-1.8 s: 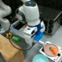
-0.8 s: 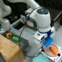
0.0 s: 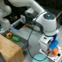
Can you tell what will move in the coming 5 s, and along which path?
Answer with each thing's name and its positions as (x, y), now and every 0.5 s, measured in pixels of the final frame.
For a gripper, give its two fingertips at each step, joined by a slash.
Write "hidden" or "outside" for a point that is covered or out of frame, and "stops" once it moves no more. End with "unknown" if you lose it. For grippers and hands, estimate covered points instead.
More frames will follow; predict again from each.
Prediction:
orange toy carrot: (53, 50) (53, 50) (53, 50) (53, 50) (53, 50) (53, 50) (53, 50) (53, 49) hidden hidden (43, 36)
gripper: (48, 50)/(54, 44) (50, 51)/(55, 45) (51, 52)/(56, 46) (51, 52)/(56, 46) (51, 53)/(56, 47) (51, 53)/(56, 47) (52, 51)/(54, 49) (52, 51)/(55, 48) (51, 48)/(53, 45) (48, 44)/(50, 41) (42, 38)/(43, 35)

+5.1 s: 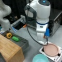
orange toy carrot: (43, 36) (35, 33) (29, 31) (25, 34) (22, 36) (21, 39) (21, 39) (21, 42) stops
gripper: (41, 38)/(42, 35) (35, 35)/(34, 33) (30, 33)/(28, 31) (26, 35)/(23, 34) (24, 38)/(21, 37) (23, 40)/(20, 39) (23, 40)/(19, 39) (24, 41)/(17, 39) (24, 41)/(17, 38) (23, 41)/(18, 37) (26, 38)/(25, 32)

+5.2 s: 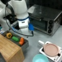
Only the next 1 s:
gripper: (28, 37)/(27, 31) (30, 36)/(34, 30) (31, 35)/(36, 29)

